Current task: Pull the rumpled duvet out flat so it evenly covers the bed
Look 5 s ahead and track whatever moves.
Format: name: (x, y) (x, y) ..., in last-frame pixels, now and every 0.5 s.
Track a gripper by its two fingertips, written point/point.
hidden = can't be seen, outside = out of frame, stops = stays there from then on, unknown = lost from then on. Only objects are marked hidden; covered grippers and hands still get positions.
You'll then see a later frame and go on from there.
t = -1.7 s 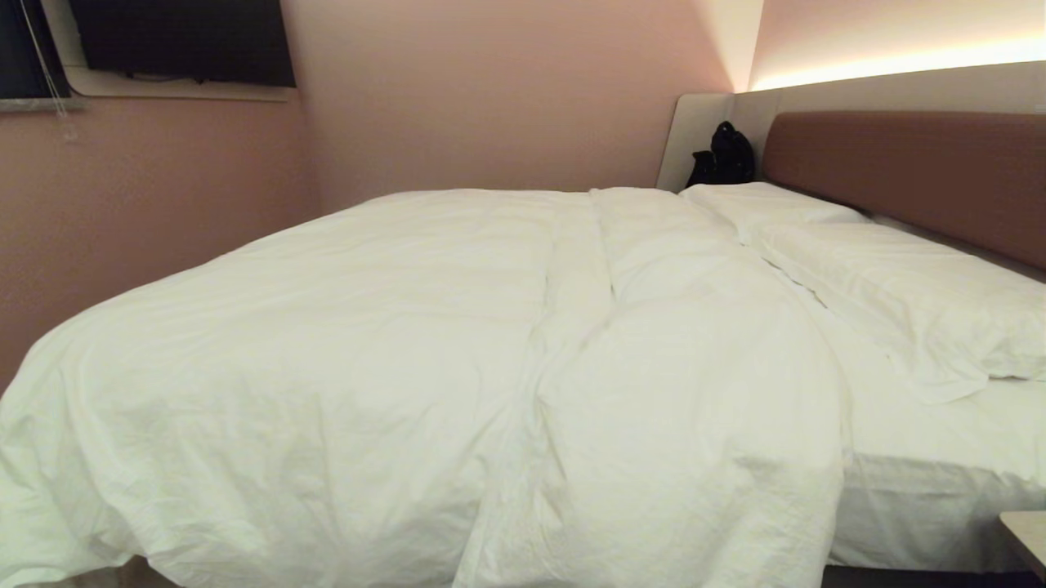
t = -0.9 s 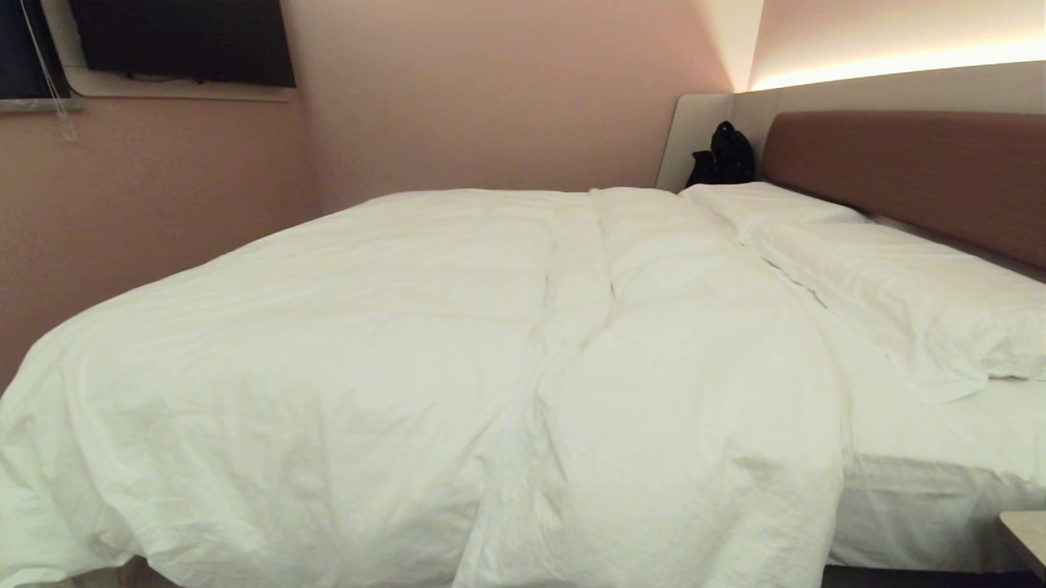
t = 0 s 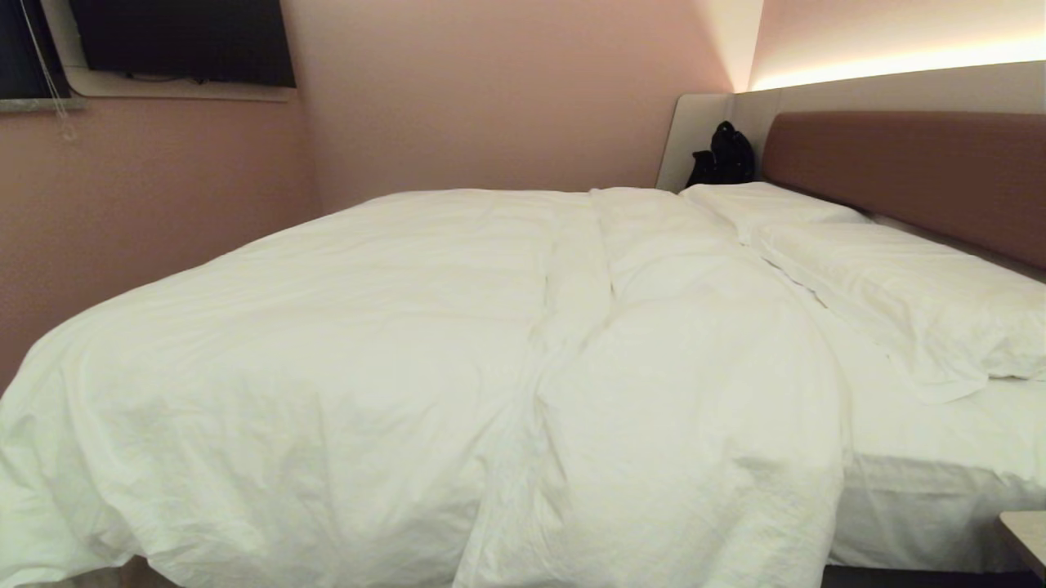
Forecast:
robot's right gripper: outside outside outside outside outside (897, 540)/(897, 540) (814, 526)/(814, 526) (771, 470)/(800, 470) (740, 467)/(792, 463) (720, 463)/(779, 459) (709, 464)/(767, 459)

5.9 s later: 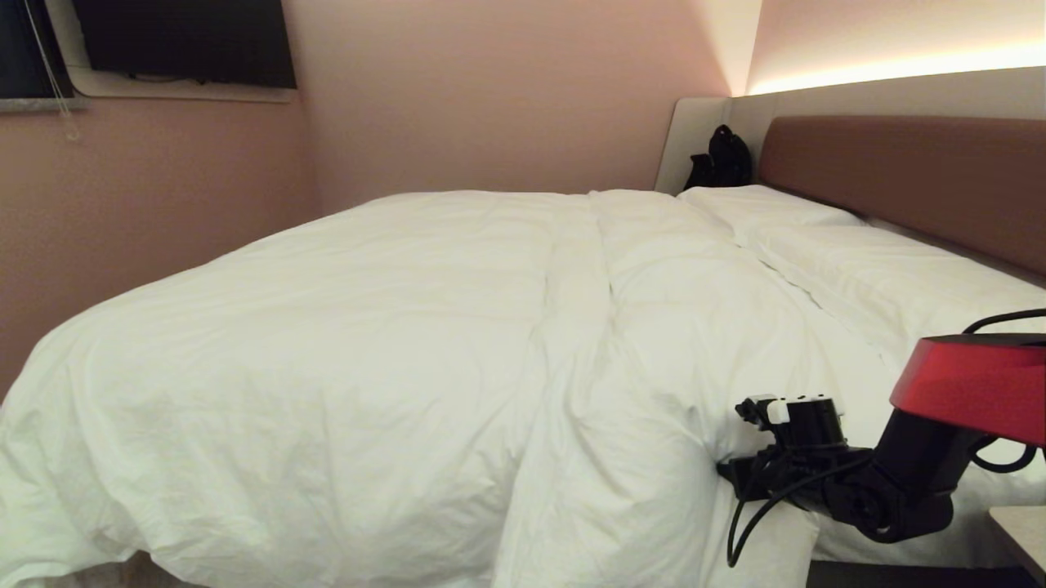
white duvet: (441, 399) (443, 397) (445, 395) (450, 396) (458, 397) stops
robot's right gripper: (722, 471)/(754, 466) (736, 469)/(765, 465) (767, 465)/(767, 465) (793, 461)/(794, 461) (853, 482)/(854, 482) (888, 510)/(889, 510) (907, 516)/(907, 516) (905, 488)/(905, 488) (922, 352)/(922, 352) (860, 385)/(861, 385) (826, 428)/(826, 428)

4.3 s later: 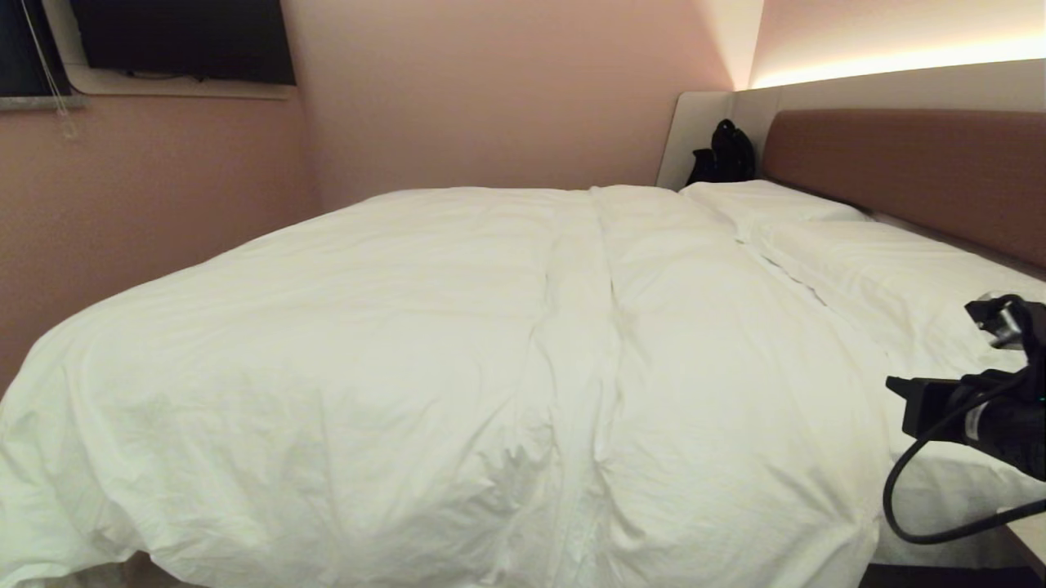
robot's right gripper: (887, 371)/(887, 371) (832, 423)/(832, 423) (822, 437)/(822, 437) (837, 454)/(837, 454) (864, 456)/(865, 456) (862, 426)/(862, 426) (848, 388)/(848, 389) (844, 441)/(844, 441) (865, 513)/(866, 513) (894, 508)/(894, 508) (964, 387)/(964, 387)

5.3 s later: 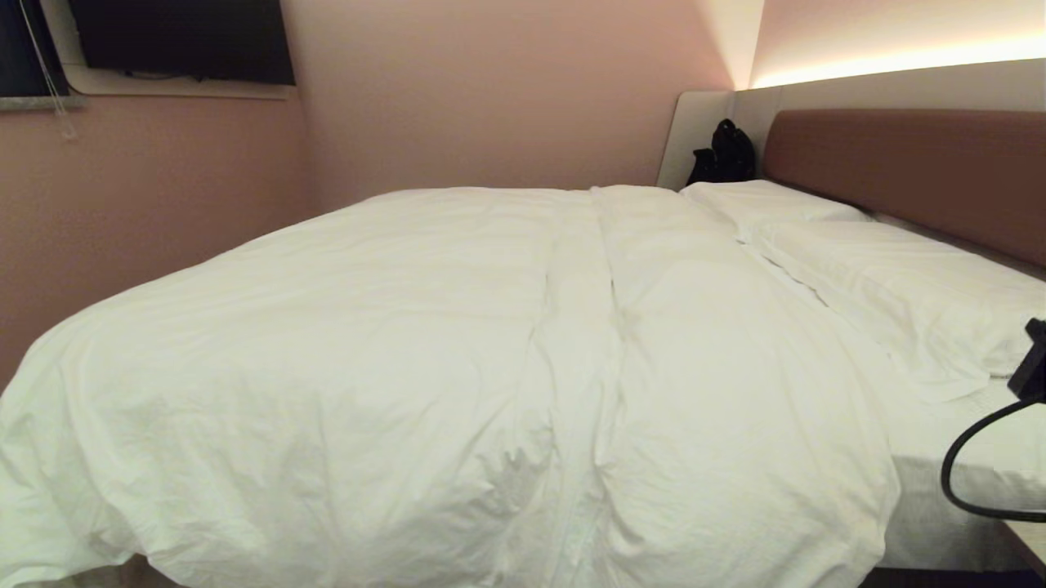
robot's right gripper: (1033, 315)/(1033, 316) outside outside outside outside outside outside outside outside stops

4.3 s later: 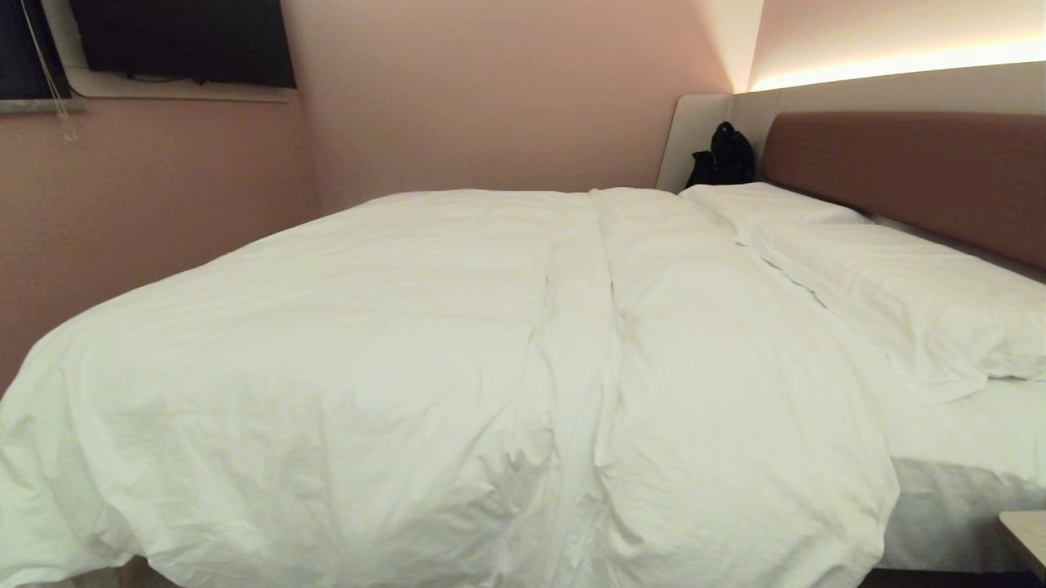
white duvet: (466, 399) (466, 394) (467, 389) (469, 384) (500, 383) (531, 382) (576, 382) (620, 382) (653, 381) (682, 377) (707, 373)

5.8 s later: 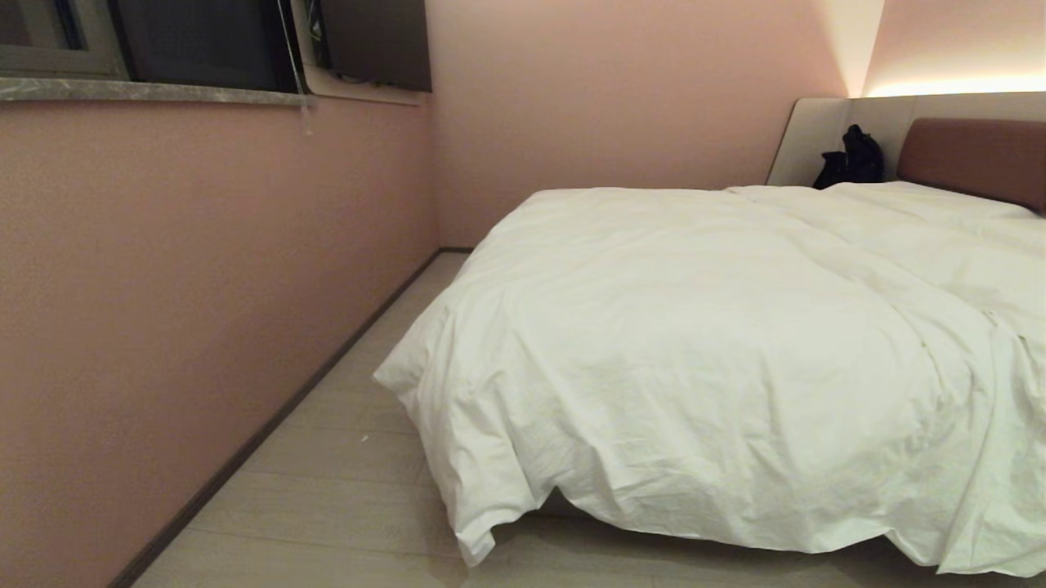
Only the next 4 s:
white duvet: (737, 366) (757, 361) (777, 358) (791, 356) (804, 353) stops

